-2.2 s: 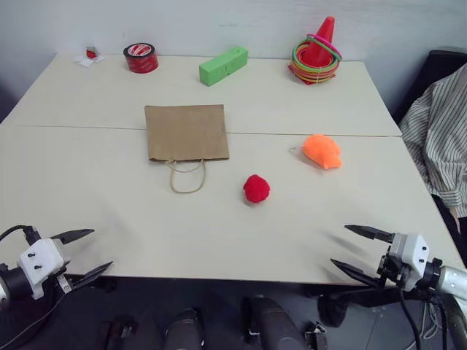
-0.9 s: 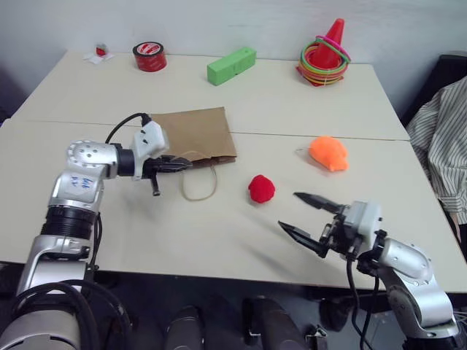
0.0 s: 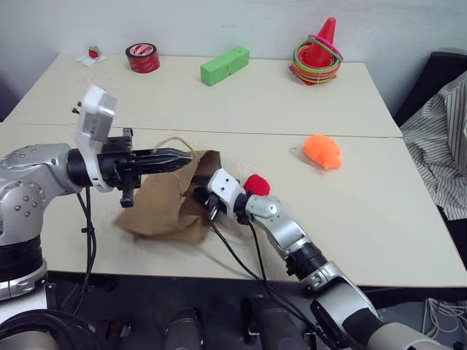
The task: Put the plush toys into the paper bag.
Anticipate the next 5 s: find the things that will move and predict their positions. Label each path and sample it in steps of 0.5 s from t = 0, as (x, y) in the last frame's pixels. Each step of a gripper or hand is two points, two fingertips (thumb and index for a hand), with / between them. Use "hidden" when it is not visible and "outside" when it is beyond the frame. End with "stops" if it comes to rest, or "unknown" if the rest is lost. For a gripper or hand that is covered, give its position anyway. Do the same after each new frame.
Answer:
brown paper bag: (171, 198) (167, 199) (168, 199) (171, 199) (170, 199) (169, 199) (168, 199) (168, 203) (164, 220) (168, 231) (167, 232)
orange plush toy: (323, 151) (318, 150) (318, 150) (322, 151) (319, 150) (317, 149) (287, 164) (219, 198) (202, 206) (193, 212) (193, 213)
red plush toy: (256, 188) (252, 187) (252, 187) (255, 188) (253, 188) (252, 187) (251, 187) (249, 186) (249, 186) (249, 186) (245, 183)
left gripper: (191, 155)/(191, 159) (168, 129)/(169, 132) (159, 131)/(159, 134) (178, 161)/(178, 164) (184, 175)/(185, 178) (187, 179)/(187, 182) (188, 175)/(188, 178) (193, 174)/(193, 177) (196, 176)/(196, 179) (194, 181)/(194, 184) (188, 184)/(188, 187)
right gripper: (191, 190)/(190, 194) (192, 204)/(191, 207) (195, 208)/(194, 211) (233, 192)/(227, 220) (299, 161)/(280, 186) (332, 141)/(310, 154) (286, 157)/(279, 166) (221, 190)/(215, 203) (201, 197)/(198, 214) (194, 188)/(195, 225) (213, 184)/(212, 211)

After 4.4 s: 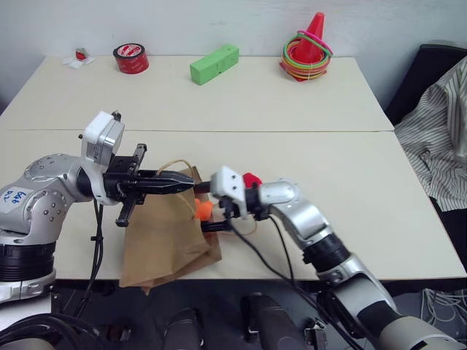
brown paper bag: (168, 230) (167, 231) (167, 233) (166, 233) (165, 233) (165, 233) (164, 234) (156, 230) (146, 224) (145, 229) (146, 230)
orange plush toy: (193, 211) (193, 213) (193, 215) (193, 216) (193, 216) (192, 216) (191, 216) (178, 211) (163, 204) (163, 208) (165, 210)
red plush toy: (250, 186) (245, 184) (241, 182) (230, 177) (233, 174) (233, 176) (222, 202) (191, 212) (176, 213) (176, 222) (176, 226)
left gripper: (195, 181)/(195, 184) (189, 184)/(189, 187) (183, 187)/(183, 189) (179, 190)/(179, 192) (178, 187)/(178, 190) (179, 185)/(179, 188) (184, 184)/(184, 187) (193, 181)/(193, 184) (197, 175)/(197, 178) (195, 181)/(195, 184) (187, 186)/(187, 188)
right gripper: (190, 189)/(191, 228) (209, 185)/(208, 214) (228, 181)/(226, 200) (244, 182)/(242, 187) (238, 170)/(233, 184) (231, 167)/(224, 187) (219, 196)/(217, 213) (187, 205)/(185, 220) (172, 205)/(171, 221) (176, 214)/(182, 242) (196, 207)/(201, 236)

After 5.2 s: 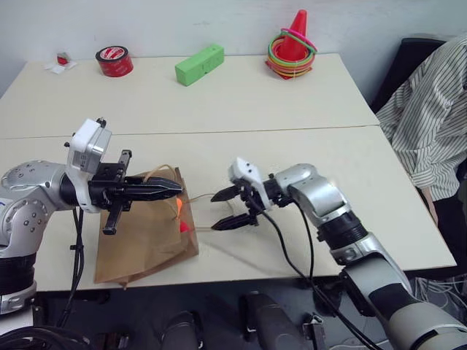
brown paper bag: (147, 230) (146, 230) (184, 208) (217, 188) (230, 177) (231, 177) (231, 175) (231, 174) (238, 176) (239, 205) (235, 199)
orange plush toy: (166, 211) (166, 211) (201, 194) (231, 176) (245, 164) (246, 164) (245, 163) (243, 161) (250, 163) (256, 203) (253, 198)
red plush toy: (177, 226) (176, 227) (197, 214) (219, 196) (231, 182) (232, 181) (228, 178) (224, 174) (232, 174) (232, 201) hidden
left gripper: (182, 187)/(182, 190) (184, 190)/(184, 192) (187, 161)/(188, 164) (193, 137)/(195, 142) (174, 132)/(182, 151) (144, 170)/(156, 202) (170, 168)/(185, 194) (197, 167)/(215, 185) (212, 176)/(217, 178) (201, 192)/(202, 195) (143, 176)/(152, 205)
right gripper: (210, 201)/(211, 228) (210, 193)/(204, 212) (244, 178)/(241, 187) (269, 159)/(269, 162) (299, 134)/(301, 140) (328, 145)/(328, 159) (274, 179)/(277, 188) (221, 212)/(226, 218) (237, 221)/(238, 224) (306, 222)/(306, 225) (347, 193)/(338, 222)
human hand: (437, 222)/(436, 230) (435, 220)/(434, 228) outside outside outside (446, 228)/(446, 236) (446, 229)/(445, 237) (445, 229)/(445, 238) (447, 231)/(447, 239) (445, 229)/(444, 237) outside

